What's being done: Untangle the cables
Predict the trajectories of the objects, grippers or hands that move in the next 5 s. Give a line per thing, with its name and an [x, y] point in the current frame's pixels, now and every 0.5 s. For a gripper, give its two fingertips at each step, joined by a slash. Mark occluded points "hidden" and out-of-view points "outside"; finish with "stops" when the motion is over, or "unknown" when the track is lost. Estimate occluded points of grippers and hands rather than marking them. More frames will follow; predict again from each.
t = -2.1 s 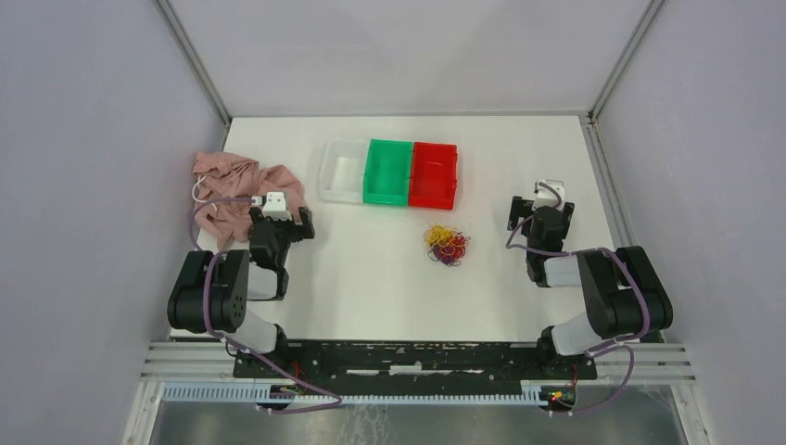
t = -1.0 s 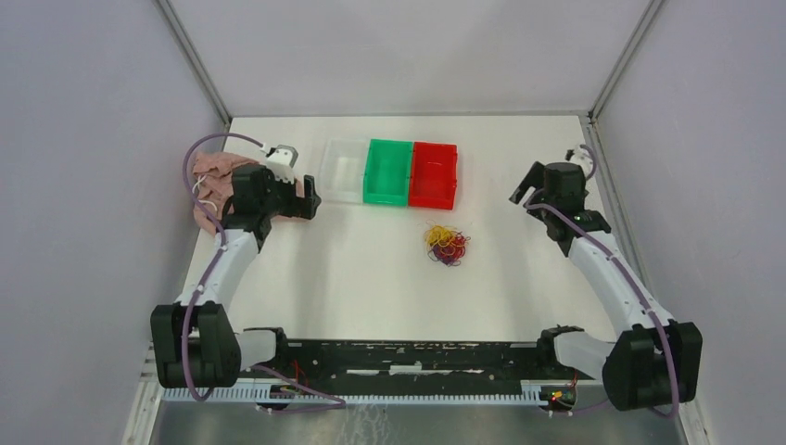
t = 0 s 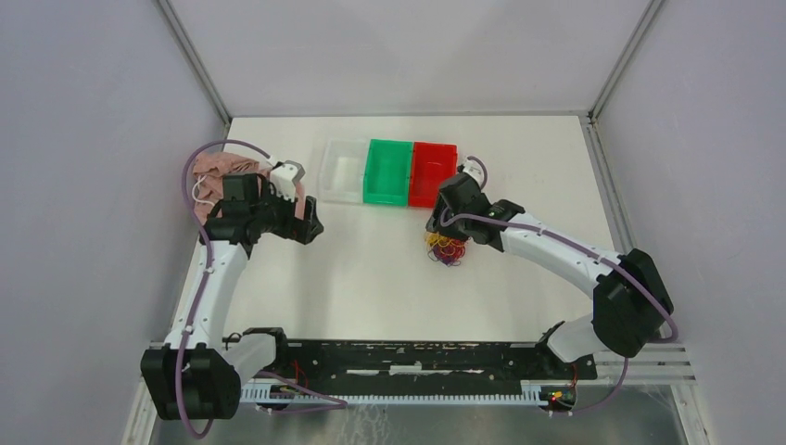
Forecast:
tangled cable bundle: [447, 246] [447, 246] [447, 247] [448, 247] [433, 248] [416, 252] [407, 258] [401, 260] [397, 259] [391, 255] [382, 258]
yellow cable: [441, 237] [441, 237] [441, 238] [442, 238] [428, 240] [413, 243] [405, 248] [401, 251] [399, 251] [393, 247] [384, 248]
yellow cable: [441, 238] [441, 238] [441, 239] [442, 240] [429, 242] [415, 246] [407, 252] [402, 256] [399, 256] [393, 252] [384, 256]
robot's left gripper: [294, 216]/[322, 228] [297, 219]/[324, 232] [295, 215]/[322, 231] [300, 215]/[326, 231] [339, 211]/[362, 235] [373, 206]/[396, 232] [377, 205]/[393, 223] [374, 200]/[395, 221] [389, 211]/[391, 214] [385, 204]/[385, 204] [382, 203]/[382, 203]
robot's right gripper: [428, 225]/[444, 229] [437, 233]/[455, 238] [431, 237]/[441, 239] [429, 225]/[429, 225] [410, 212]/[410, 212] [398, 210]/[398, 210] [391, 211]/[391, 211] [389, 212]/[389, 212] [388, 213]/[388, 213] [398, 219]/[398, 219] [398, 228]/[418, 231]

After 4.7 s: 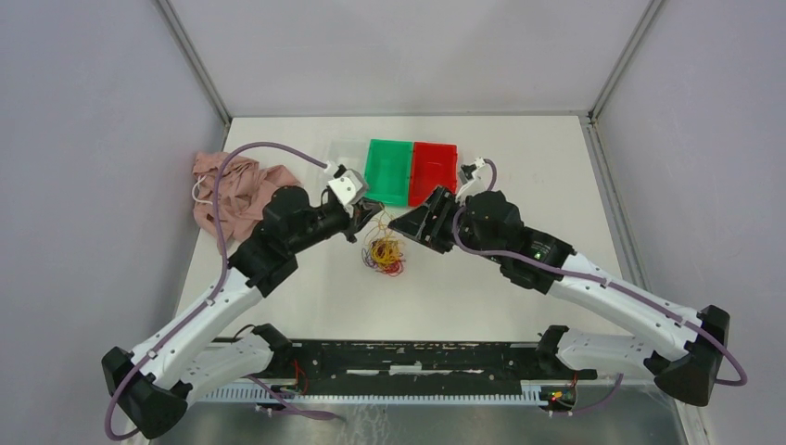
tangled cable bundle: [384, 256] [381, 261] [379, 262] [379, 262] [379, 263] [380, 264] [386, 263] [392, 262] [408, 259] [437, 250] [458, 243]
yellow cable: [386, 247] [382, 248] [378, 248] [377, 244] [374, 224] [366, 198] [338, 181] [310, 164] [281, 156] [179, 180] [133, 177]
yellow cable: [386, 253] [382, 259] [378, 261] [377, 261] [378, 262] [379, 263] [386, 264] [393, 265] [413, 263] [445, 256] [467, 249]
robot's left gripper: [383, 205]/[383, 205] [384, 202]/[384, 202] [386, 194]/[386, 194] [389, 181]/[389, 181] [378, 148]/[378, 148] [349, 76]/[349, 76] outside outside outside outside outside
robot's right gripper: [390, 224]/[404, 231] [422, 206]/[444, 207] [393, 207]/[415, 204] [361, 221]/[384, 218] [360, 226]/[384, 226] [361, 250]/[385, 250] [367, 258]/[392, 259] [376, 259]/[404, 259] [403, 256]/[434, 258] [456, 239]/[489, 249] [472, 235]/[504, 249]

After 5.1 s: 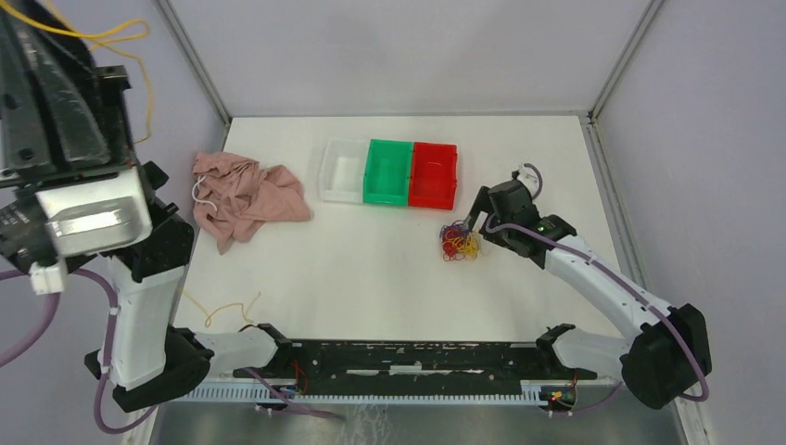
yellow cable: [152, 160] [311, 123] [353, 130] [343, 135] [344, 138] [346, 141] [322, 156] [345, 146] [345, 145] [352, 144] [354, 175]
clear plastic bin: [343, 170] [343, 170] [343, 170] [343, 170] [343, 171] [345, 178] [354, 189] [356, 195] [358, 201] [362, 207] [362, 208]
green plastic bin: [388, 172] [388, 172] [388, 172] [388, 172] [388, 172] [391, 175] [400, 187] [403, 193] [405, 198] [409, 204] [409, 204]
red plastic bin: [434, 176] [434, 176] [434, 176] [434, 176] [434, 175] [437, 174] [446, 185] [450, 190] [452, 195] [457, 201] [457, 202]
robot's left gripper: outside outside outside outside outside outside outside outside outside outside [347, 73]/[347, 73]
robot's right gripper: [467, 222]/[499, 236] [448, 194]/[480, 204] [426, 175]/[456, 182] [412, 171]/[438, 176] [401, 175]/[419, 175] [414, 176]/[417, 176] [425, 189]/[428, 189] [428, 195]/[431, 195] [430, 200]/[433, 200] [434, 205]/[437, 205] [434, 206]/[437, 206]

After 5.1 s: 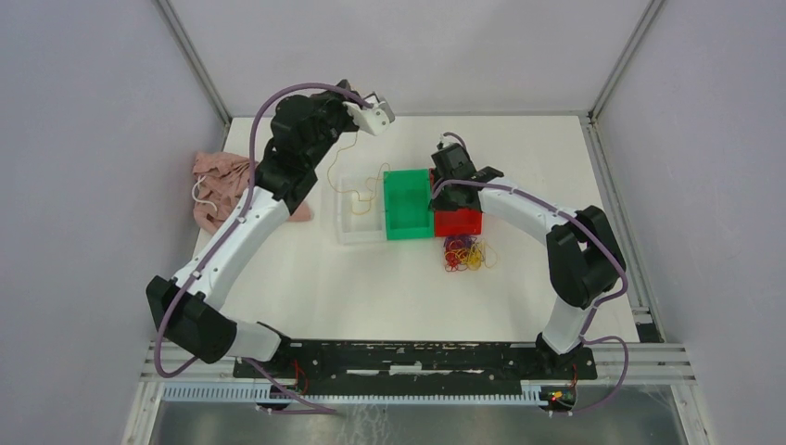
yellow cable: [354, 179] [350, 200] [357, 195] [363, 193] [358, 205] [355, 216] [357, 218] [357, 217] [357, 216] stops
robot's left gripper: [348, 82]/[348, 82] [346, 144]/[346, 144] [364, 141]/[364, 141] [378, 118]/[378, 118] [360, 156]/[360, 156] [357, 180]/[357, 180] [358, 190]/[358, 190] [356, 169]/[364, 191] [351, 176]/[357, 204] [354, 222]/[352, 247] [354, 224]/[353, 231]
robot's right gripper: [434, 206]/[437, 206] [433, 206]/[436, 206] [433, 205]/[435, 205] [431, 205]/[434, 205] [431, 206]/[434, 206] [423, 207]/[442, 209] [422, 200]/[442, 203] stops

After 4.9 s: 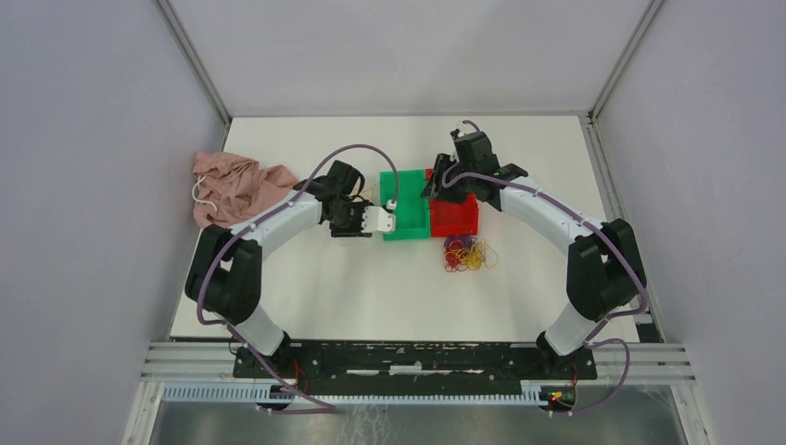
red plastic bin: [453, 202] [453, 202] [453, 202] [453, 202] [453, 202] [451, 196] [446, 187] stops
robot's left gripper: [353, 224]/[352, 236] [357, 215]/[357, 215] [354, 198]/[357, 223] [353, 186]/[359, 219] [330, 222]/[339, 251] [330, 202]/[343, 228] [331, 186]/[346, 210] [332, 173]/[347, 203] stops
robot's right gripper: [423, 194]/[434, 197] [425, 195]/[433, 196] [424, 196]/[435, 198] [442, 204]/[463, 208] [441, 226]/[455, 228] [430, 217]/[440, 219] [429, 203]/[439, 204] [451, 200]/[476, 204] [497, 250]/[514, 255] [490, 254]/[499, 257] [486, 247]/[486, 247]

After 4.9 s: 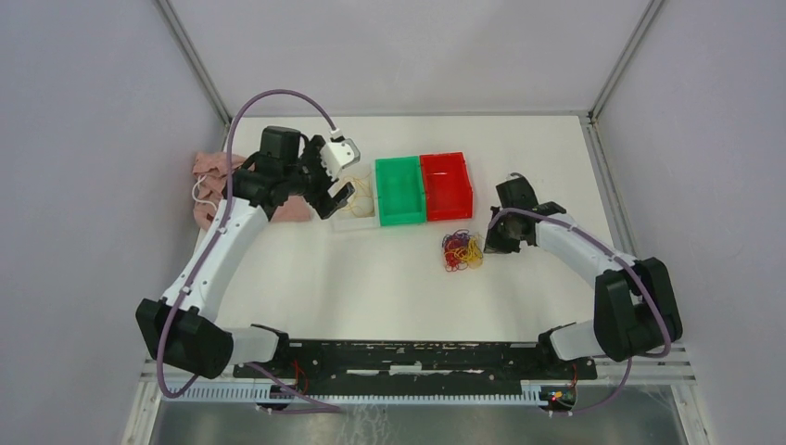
tangled cable bundle: [462, 251] [429, 249] [413, 258] [403, 271] [400, 270] [399, 272] [404, 271] [399, 270] [403, 282] [399, 273] [400, 267]
yellow cable: [473, 254] [432, 245] [413, 249] [401, 258] [399, 255] [396, 262] [401, 257] [396, 249] [400, 257] [395, 242] [392, 218]
robot's left gripper: [327, 172]/[346, 203] [336, 189]/[352, 224] [378, 210]/[385, 247] [399, 206]/[403, 229] [408, 212]/[408, 212] [404, 208]/[404, 208] [407, 198]/[407, 198] [408, 172]/[408, 172] [408, 167]/[408, 167] [411, 152]/[411, 152] [402, 103]/[402, 103]
robot's right gripper: [486, 249]/[486, 249] [451, 225]/[451, 225] [417, 220]/[417, 220] [405, 223]/[405, 223] [398, 224]/[403, 223] [425, 212]/[443, 209] [396, 220]/[416, 217] [416, 244]/[438, 242] [411, 251]/[429, 233] [380, 253]/[393, 235] [379, 241]/[391, 234]

